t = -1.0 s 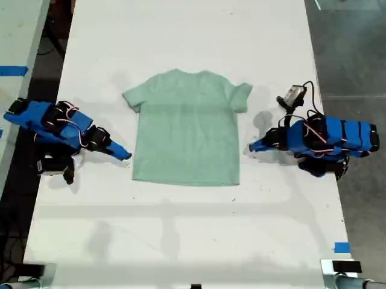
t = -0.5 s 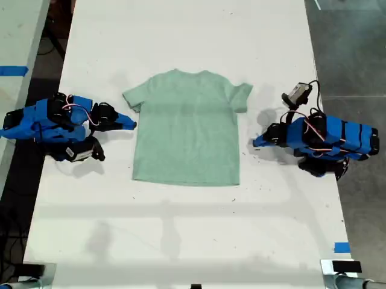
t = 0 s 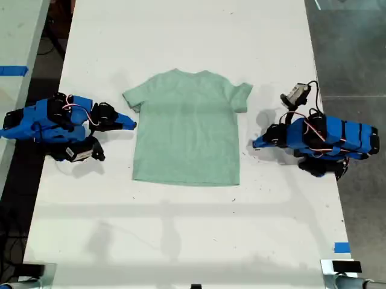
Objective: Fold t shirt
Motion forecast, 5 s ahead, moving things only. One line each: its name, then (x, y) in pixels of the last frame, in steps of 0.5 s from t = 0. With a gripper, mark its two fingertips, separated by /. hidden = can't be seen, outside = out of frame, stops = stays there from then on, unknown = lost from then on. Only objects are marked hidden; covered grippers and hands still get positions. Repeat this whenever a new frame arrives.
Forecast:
right gripper: (253, 144)/(255, 147) (251, 110)/(259, 114) (245, 82)/(261, 88) (243, 94)/(252, 96) (247, 96)/(249, 98) (229, 84)/(231, 85) (204, 95)/(206, 96) (185, 114)/(188, 116) (220, 87)/(223, 91) (238, 120)/(241, 123) (253, 146)/(255, 149)

